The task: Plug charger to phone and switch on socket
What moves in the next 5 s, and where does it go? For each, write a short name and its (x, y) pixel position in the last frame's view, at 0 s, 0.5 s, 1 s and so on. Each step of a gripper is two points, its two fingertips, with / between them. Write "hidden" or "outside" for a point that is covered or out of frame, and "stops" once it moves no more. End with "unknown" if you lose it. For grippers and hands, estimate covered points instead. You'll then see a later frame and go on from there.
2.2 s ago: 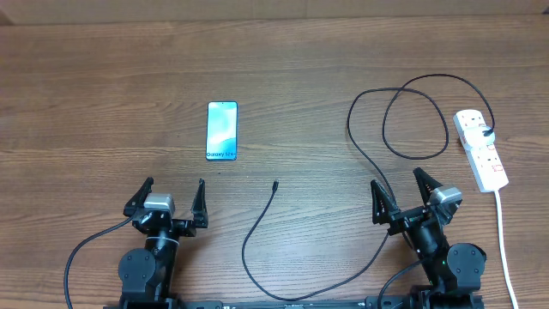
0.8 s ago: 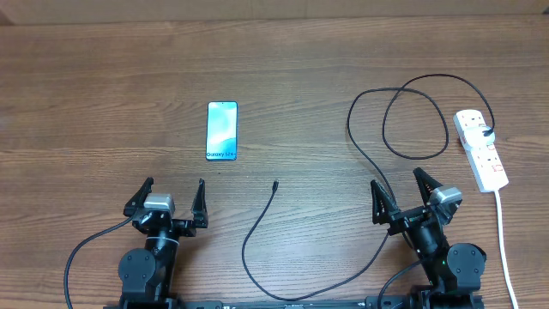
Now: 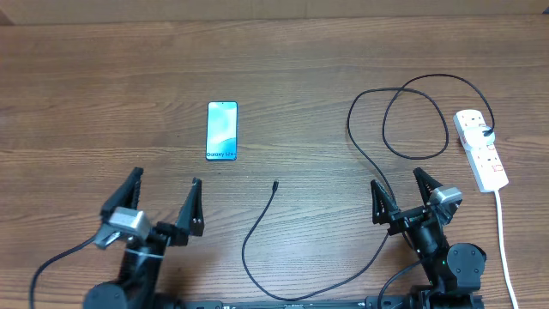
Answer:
blue-screen smartphone: (222, 130) (222, 130) (222, 130) (222, 130) (222, 130) (223, 131) (223, 131) (224, 131) (225, 132) (223, 136) (220, 152)
robot's left gripper: (139, 169)/(192, 179) (151, 143)/(204, 155) (189, 158)/(213, 154) (210, 164)/(211, 164) (174, 135)/(215, 127) (186, 142)/(223, 136) (196, 134)/(231, 130) (209, 130)/(244, 128) (203, 135)/(239, 132) (209, 133)/(233, 131) (206, 165)/(230, 163)

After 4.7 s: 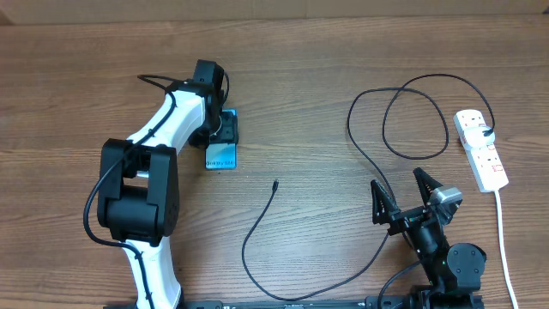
blue-screen smartphone: (221, 139) (218, 161) (216, 178) (219, 176) stops
robot's left gripper: (208, 141)/(232, 139) (203, 178)/(229, 176) (197, 179)/(235, 176) (207, 168)/(233, 164) (207, 174)/(244, 166) (207, 174)/(244, 166) (207, 174)/(245, 167) (207, 176)/(244, 169) (206, 177)/(242, 170) stops

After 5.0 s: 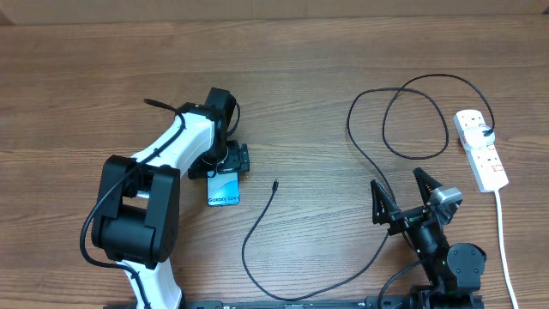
blue-screen smartphone: (222, 175) (222, 175) (222, 175) (223, 175) (223, 175) (224, 175) (224, 175) (224, 175) (232, 174) (254, 172) (275, 170)
robot's left gripper: (205, 178)/(241, 172) (204, 177)/(241, 173) (206, 177)/(240, 173) (207, 177)/(239, 173) (207, 176)/(240, 172) (209, 176)/(238, 171) (210, 176)/(237, 171) (211, 176)/(237, 172) (218, 175)/(242, 172) (270, 171)/(286, 164) (271, 171)/(287, 164)

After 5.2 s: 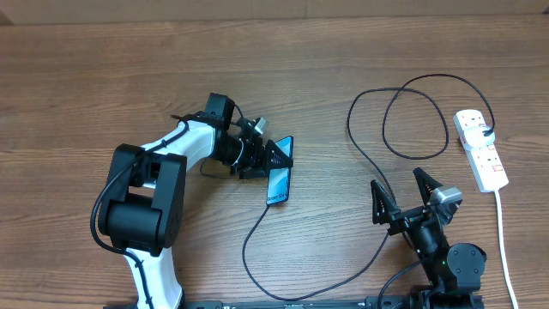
blue-screen smartphone: (280, 170) (280, 170) (280, 170) (278, 170) (274, 168) (270, 165) (268, 161) (268, 156) (268, 150) (262, 141) (254, 131)
robot's left gripper: (273, 172)/(288, 165) (273, 172)/(288, 165) (273, 172)/(289, 165) (272, 172)/(288, 165) (264, 169)/(278, 158) (259, 167)/(272, 155) (258, 166)/(271, 154) (258, 167)/(271, 154) (263, 161)/(271, 148) (269, 139)/(268, 132) (269, 121)/(268, 115)
robot's right gripper: (375, 182)/(415, 170) (374, 182)/(413, 169) (387, 176)/(429, 165) (373, 132)/(409, 141) (307, 156)/(333, 161) (263, 170)/(288, 171) (256, 173)/(274, 174) (269, 171)/(269, 171) (271, 165)/(271, 165) (260, 153)/(260, 153) (255, 144)/(255, 144)

